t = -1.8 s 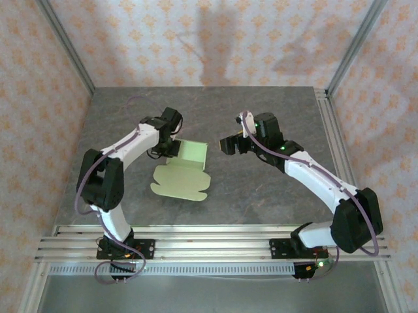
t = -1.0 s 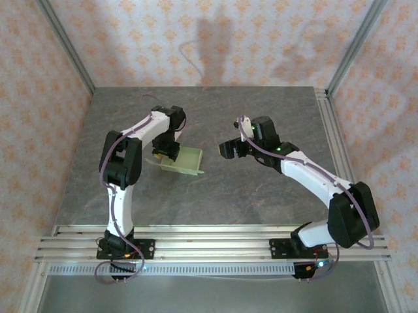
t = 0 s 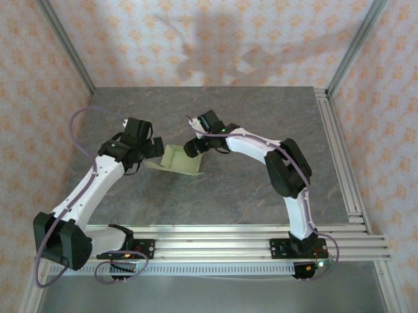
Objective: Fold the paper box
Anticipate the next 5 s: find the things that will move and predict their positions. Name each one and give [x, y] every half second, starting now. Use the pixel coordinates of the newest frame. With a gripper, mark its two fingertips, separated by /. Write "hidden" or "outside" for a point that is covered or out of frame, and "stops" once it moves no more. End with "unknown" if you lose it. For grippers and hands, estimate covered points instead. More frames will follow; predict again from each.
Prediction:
light green paper box: [180, 161] [185, 156] [197, 147] [202, 144] [201, 143] [191, 140] [185, 138] [186, 136] [195, 133] [207, 136] [213, 138]
robot's left gripper: [131, 150]/[156, 146] [129, 149]/[154, 143] [129, 148]/[154, 143] [132, 147]/[157, 141] [132, 148]/[156, 141] [128, 147]/[151, 139] [129, 152]/[153, 144] [130, 153]/[154, 145] stops
robot's right gripper: [188, 150]/[203, 140] [190, 151]/[204, 143] [214, 145]/[229, 142] [226, 142]/[241, 141] [230, 143]/[241, 143] [210, 164]/[222, 160] [212, 142]/[223, 138] [204, 140]/[210, 137] [216, 144]/[218, 143] [229, 151]/[232, 150] [230, 146]/[237, 145]

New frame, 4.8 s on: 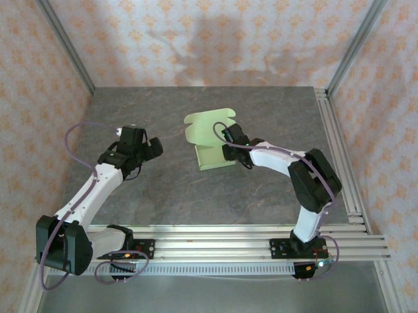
light green paper box: [213, 139] [213, 137] [214, 136] [214, 135] [213, 137] [213, 138] [218, 141] [223, 144] [227, 146] stops
robot's left gripper: [133, 155]/[155, 146] [135, 156]/[157, 147] [136, 156]/[158, 147] [157, 158]/[173, 148] [193, 149]/[203, 146] [197, 149]/[207, 146] [167, 152]/[182, 142] [170, 164]/[189, 158] [175, 168]/[194, 162] [183, 168]/[201, 164] [183, 168]/[201, 163]
robot's right gripper: [228, 151]/[236, 149] [229, 147]/[234, 146] [231, 148]/[232, 148] [227, 139]/[227, 139] [219, 137]/[219, 137] [218, 136]/[218, 136] [232, 137]/[232, 137] [244, 160]/[244, 160] [241, 156]/[249, 156] [242, 161]/[246, 162] [242, 162]/[244, 163]

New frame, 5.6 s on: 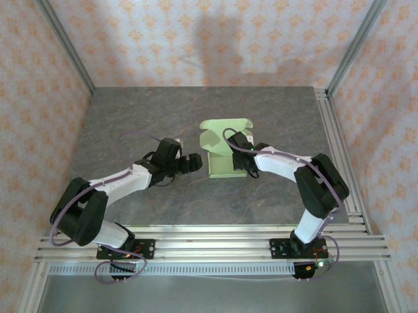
robot's left gripper: [181, 166]/[199, 162] [171, 161]/[191, 155] [172, 144]/[193, 141] [194, 118]/[208, 125] [199, 127]/[206, 133] [204, 130]/[208, 133] [205, 131]/[208, 133] [206, 131]/[208, 133] [207, 133]/[208, 134] stops
robot's right gripper: [245, 161]/[246, 161] [245, 160]/[246, 160] [239, 154]/[252, 153] [243, 142]/[259, 138] [246, 142]/[261, 138] [246, 143]/[261, 138] [246, 142]/[261, 138] [246, 142]/[262, 138] [246, 142]/[262, 137] [247, 140]/[263, 136] [253, 131]/[265, 124]

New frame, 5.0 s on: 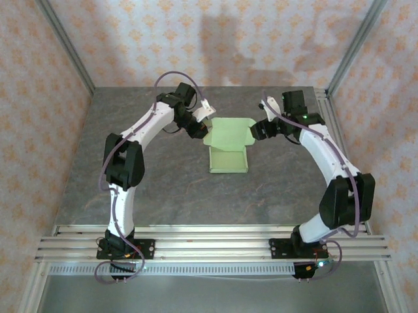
robot's left gripper: [206, 135]/[206, 135] [206, 136]/[206, 136] [206, 137]/[206, 138] [206, 137]/[206, 137] [207, 131]/[207, 131] [214, 126]/[214, 126] [217, 124]/[217, 124] [218, 130]/[219, 130] [220, 133]/[220, 133] [219, 138]/[219, 138] [217, 139]/[217, 139]
robot's right gripper: [253, 131]/[266, 124] [248, 134]/[257, 127] [247, 131]/[252, 125] [250, 135]/[250, 135] [249, 132]/[249, 132] [253, 127]/[253, 127] [253, 129]/[253, 129] [253, 133]/[253, 133] [253, 136]/[254, 136] [252, 139]/[252, 139] [243, 139]/[260, 139]

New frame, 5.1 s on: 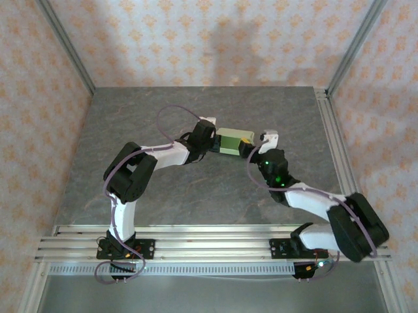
light green paper box: [234, 142] [236, 144] [236, 145] [234, 145] [228, 147] [223, 149] [222, 150] [223, 148] [224, 147] stops
robot's left gripper: [217, 139]/[217, 139] [219, 141]/[219, 141] [216, 143]/[222, 144] [202, 150]/[220, 155] [199, 138]/[218, 139] [201, 138]/[214, 135] [205, 146]/[210, 145] [206, 146]/[208, 145] [206, 146]/[207, 145] [205, 146]/[206, 146] [201, 147]/[207, 145]
robot's right gripper: [244, 139]/[262, 138] [250, 121]/[267, 127] [248, 140]/[259, 147] [247, 143]/[257, 149] [242, 145]/[251, 147] [235, 148]/[243, 148] [236, 146]/[245, 147] [240, 144]/[250, 148] [239, 141]/[248, 148] [235, 141]/[241, 149] [234, 138]/[238, 143]

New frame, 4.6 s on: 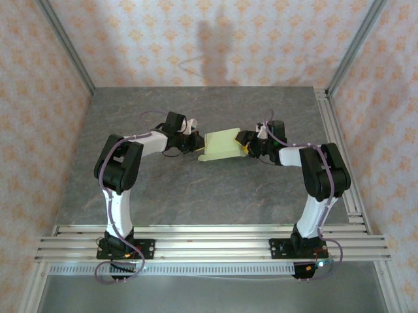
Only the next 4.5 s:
light green paper box: [223, 145] [223, 143] [233, 131] [234, 131] [235, 131] [236, 132] [236, 134] [234, 139] [227, 150] [221, 163]
robot's left gripper: [205, 146]/[205, 146] [198, 149]/[207, 145] [194, 131]/[213, 138] [198, 130]/[212, 151] [211, 128]/[219, 150] [215, 129]/[219, 145] [216, 133]/[219, 143] [216, 138]/[218, 145] [207, 152]/[209, 159] [202, 163]/[205, 170]
robot's right gripper: [234, 139]/[239, 146] [235, 137]/[238, 142] [244, 127]/[247, 133] [253, 125]/[255, 131] [253, 126]/[254, 133] [252, 129]/[253, 137] [252, 129]/[253, 137] [252, 125]/[255, 141] [264, 132]/[276, 144] [254, 154]/[272, 147]

